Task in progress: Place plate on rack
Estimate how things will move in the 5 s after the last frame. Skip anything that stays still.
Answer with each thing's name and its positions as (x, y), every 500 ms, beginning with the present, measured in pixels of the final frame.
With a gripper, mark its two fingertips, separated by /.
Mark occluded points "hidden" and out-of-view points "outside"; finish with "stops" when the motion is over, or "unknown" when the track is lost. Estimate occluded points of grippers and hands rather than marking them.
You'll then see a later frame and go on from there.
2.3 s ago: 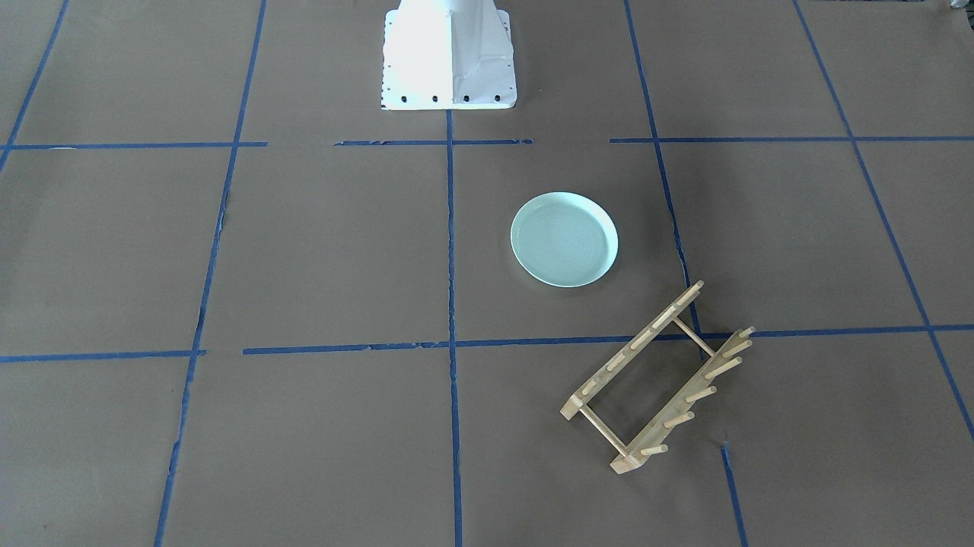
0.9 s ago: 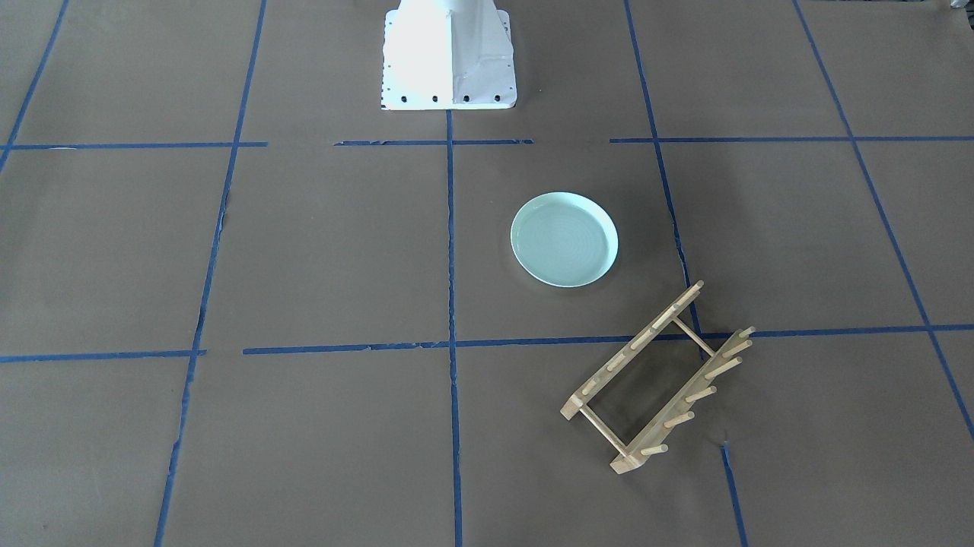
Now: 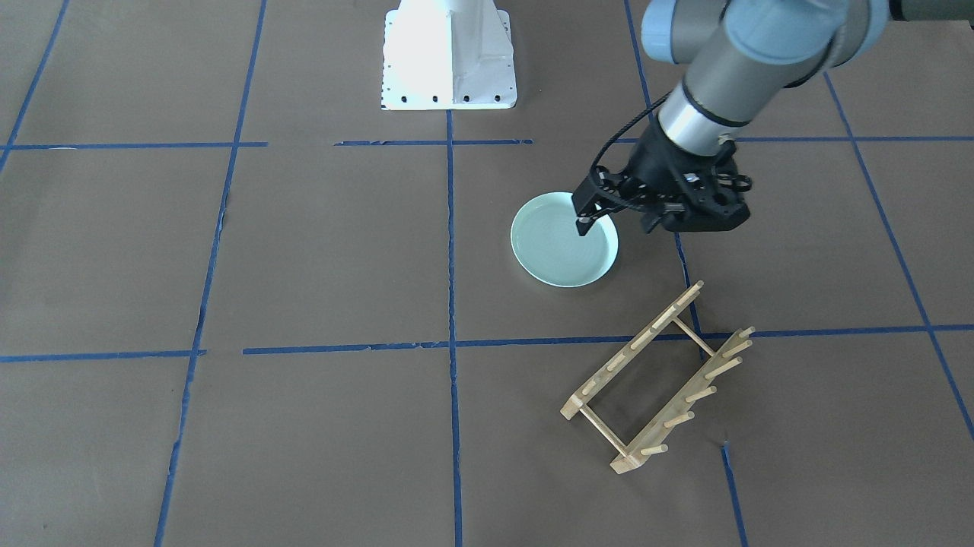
light green plate: (565, 239) (565, 239) (565, 239) (565, 238) (568, 238) (571, 237) (575, 236) (575, 232) (550, 217) (513, 219) (508, 231)
robot's left gripper: (641, 229)/(582, 229) (553, 232)/(497, 243) (534, 236)/(485, 250) (532, 243)/(502, 252) (529, 245)/(510, 251) (528, 247)/(516, 250) (531, 248)/(521, 250) (526, 248)/(525, 248) (496, 210)/(495, 210) (470, 197)/(468, 197) (540, 260)/(539, 260)

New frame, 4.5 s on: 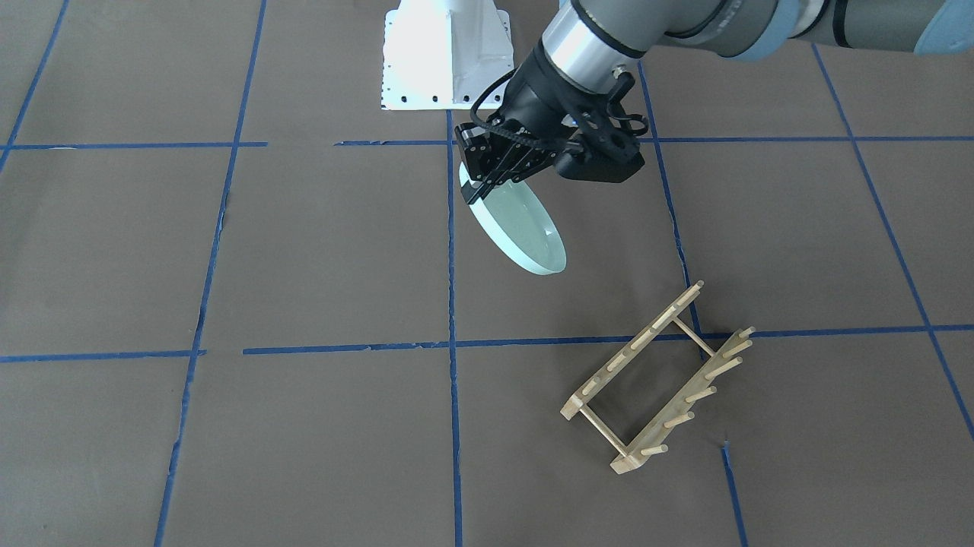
light green plate: (513, 219) (509, 230) (559, 279) (614, 331) (669, 383) (664, 389) (656, 392) (649, 396) (644, 400) stops
robot's left gripper: (470, 196)/(468, 196) (532, 255)/(531, 254) (652, 326)/(652, 326) (693, 355)/(693, 355) (697, 376)/(697, 376) (670, 384)/(670, 384) (669, 390)/(670, 391) (671, 384)/(675, 389) (695, 324)/(670, 327) (797, 281)/(747, 281) outside/(909, 248)

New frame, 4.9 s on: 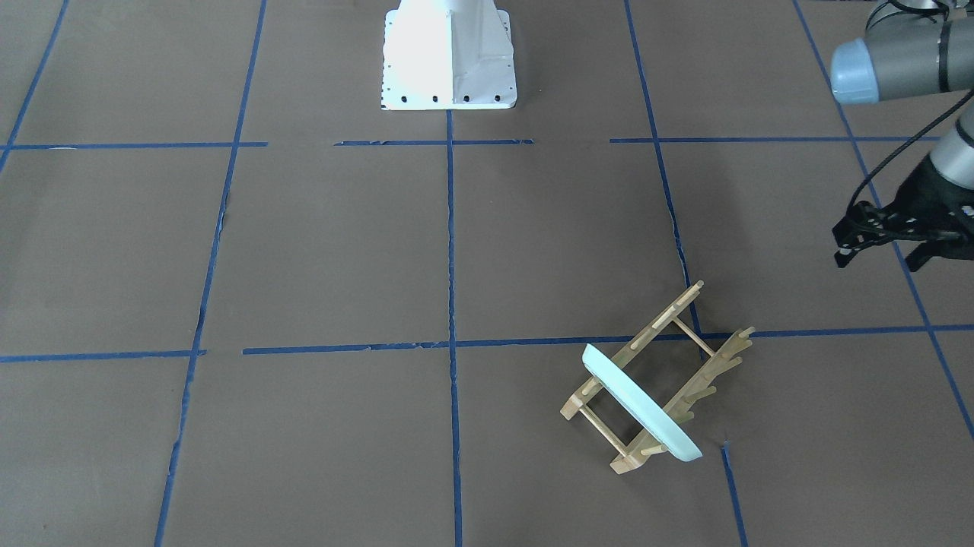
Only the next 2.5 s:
robot's left gripper: (932, 266)/(864, 259) outside outside outside outside outside

